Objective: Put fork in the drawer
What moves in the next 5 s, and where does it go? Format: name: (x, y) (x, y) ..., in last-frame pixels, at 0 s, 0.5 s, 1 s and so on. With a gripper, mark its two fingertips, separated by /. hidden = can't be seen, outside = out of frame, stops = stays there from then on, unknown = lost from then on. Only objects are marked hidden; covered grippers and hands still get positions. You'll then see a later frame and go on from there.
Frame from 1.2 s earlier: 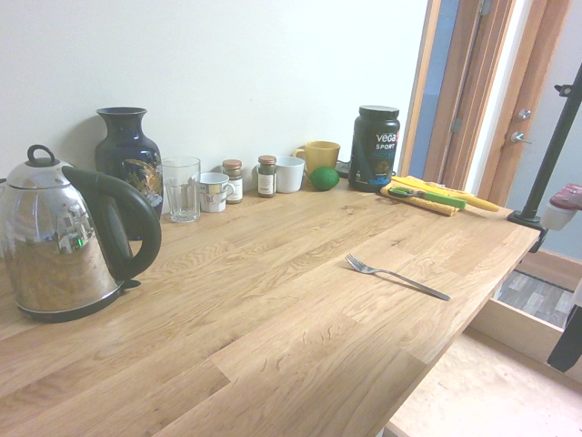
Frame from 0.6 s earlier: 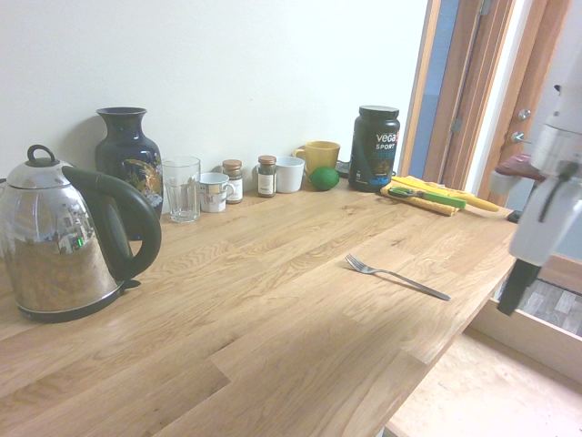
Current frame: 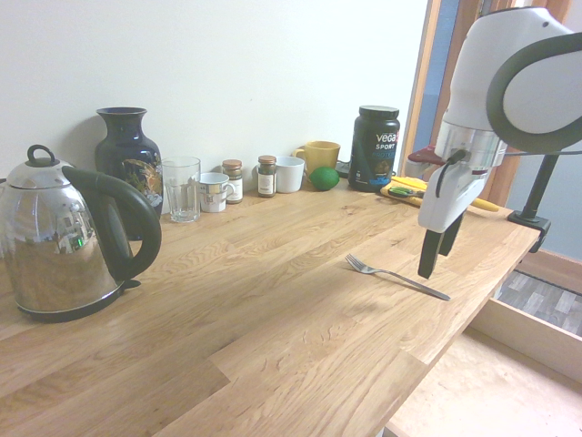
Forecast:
silver fork: (397, 276) (397, 276) (397, 276) (397, 276) (397, 276) (396, 277) (396, 277) (394, 269) (394, 258) (403, 255) (446, 282)
robot gripper: (424, 276)/(443, 254) (407, 282)/(427, 261) (390, 288)/(411, 269) (378, 290)/(400, 272) (379, 284)/(395, 272) (382, 280)/(391, 274) (384, 279)/(389, 275) (381, 270)/(386, 267) (380, 260)/(385, 256) (388, 258)/(394, 254) (430, 284)/(435, 279)

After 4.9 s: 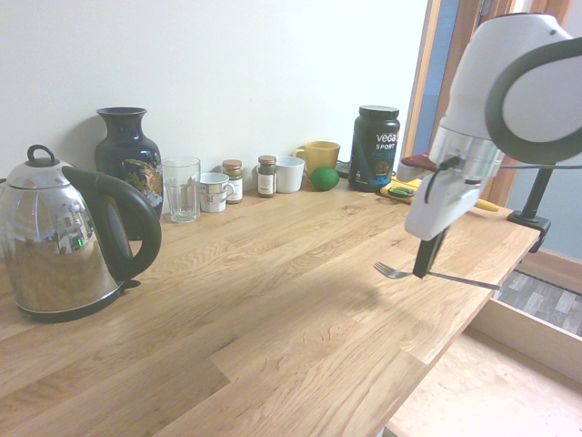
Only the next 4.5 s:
silver fork: (436, 275) (490, 308) (536, 340) (561, 370) (566, 403) (555, 423) (535, 429) (523, 431) (518, 431) (516, 432)
robot gripper: (418, 277)/(424, 272) (475, 311)/(480, 305) (522, 343)/(526, 337) (546, 372)/(550, 365) (550, 404)/(554, 396) (541, 424)/(544, 417) (523, 430)/(527, 424) (513, 430)/(517, 420) (509, 428)/(516, 411) (507, 427)/(515, 405)

